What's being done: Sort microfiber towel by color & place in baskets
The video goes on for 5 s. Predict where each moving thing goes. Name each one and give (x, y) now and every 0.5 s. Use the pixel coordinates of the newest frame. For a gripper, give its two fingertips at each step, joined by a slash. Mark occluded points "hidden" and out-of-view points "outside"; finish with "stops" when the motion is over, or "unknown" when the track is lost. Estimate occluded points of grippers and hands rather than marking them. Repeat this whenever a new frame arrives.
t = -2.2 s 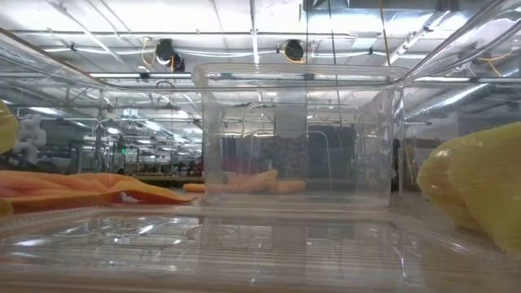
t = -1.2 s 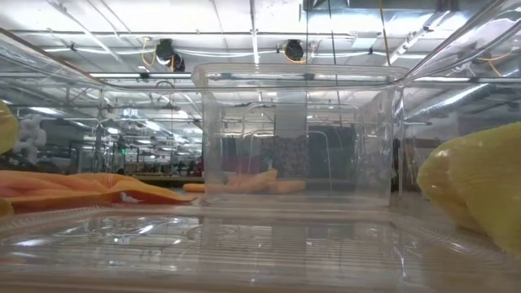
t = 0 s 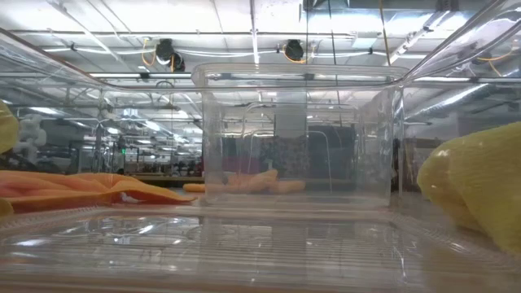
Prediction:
teal towel: hidden (430, 14) (444, 31) (468, 72) (489, 98) (504, 107) (507, 119) (502, 132) (498, 140) stops
robot's right gripper: outside outside (454, 4)/(453, 4) (428, 60)/(428, 60) (490, 115)/(490, 114) (517, 168)/(515, 166) (518, 140)/(510, 129) outside/(517, 108) outside outside outside

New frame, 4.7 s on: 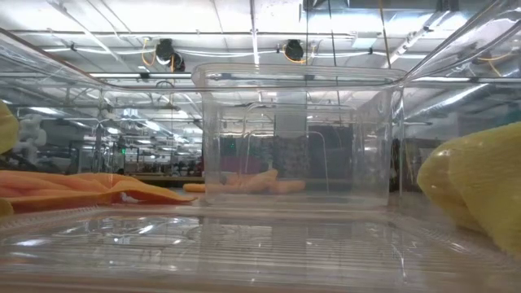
yellow towel: (482, 182) (482, 182) (482, 182) (487, 179) (484, 112) (482, 55) hidden (218, 5) (232, 2) hidden hidden

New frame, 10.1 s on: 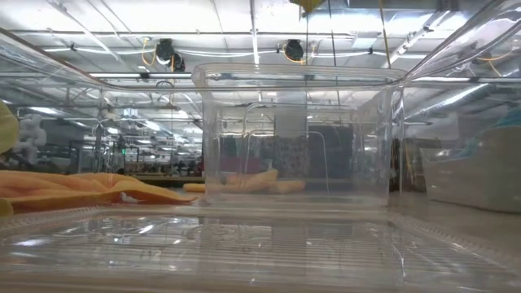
yellow towel: (308, 4) hidden (156, 33) (148, 59) (143, 73) (139, 84) (134, 94) (147, 110) (160, 126) (188, 136) (182, 132)
robot's left gripper: outside outside outside (196, 34)/(179, 18) (179, 61)/(161, 48) (175, 67)/(156, 53) (179, 69)/(145, 42) (167, 66)/(109, 22) (146, 11)/outside (206, 2)/outside (117, 8)/outside
robot's right gripper: outside outside outside outside outside outside outside outside (281, 18)/(281, 18) outside outside

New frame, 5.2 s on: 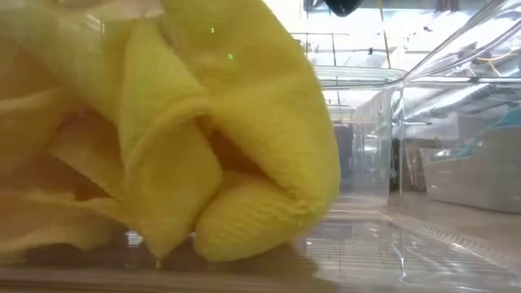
teal towel: (498, 140) (498, 140) (498, 140) (494, 141) (488, 143) (477, 146) stops
yellow towel: (156, 132) (148, 148) (152, 150) (155, 149) (155, 146) stops
yellow towel: hidden hidden hidden hidden hidden hidden hidden hidden hidden (15, 24) (25, 17)
clear plastic bin: (254, 159) (254, 159) (256, 159) (257, 157) (256, 155) (246, 151) stops
robot's left gripper: outside (65, 5)/outside outside outside outside outside outside outside outside outside outside
robot's right gripper: outside (176, 20)/(177, 21) (168, 77)/(168, 77) (205, 27)/(205, 27) outside (185, 66)/(185, 66) (203, 9)/(203, 9) (201, 8)/(201, 8) (200, 6)/(200, 6) outside outside

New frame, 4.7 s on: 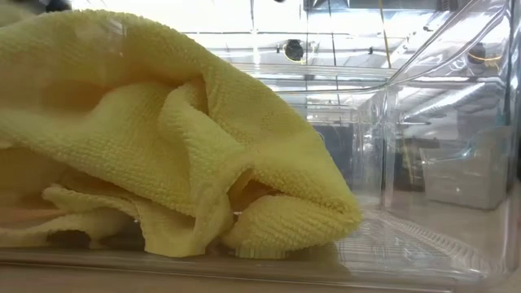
yellow towel: (15, 24) (33, 11) hidden hidden hidden (90, 6) hidden hidden (331, 10) (332, 12) (333, 14)

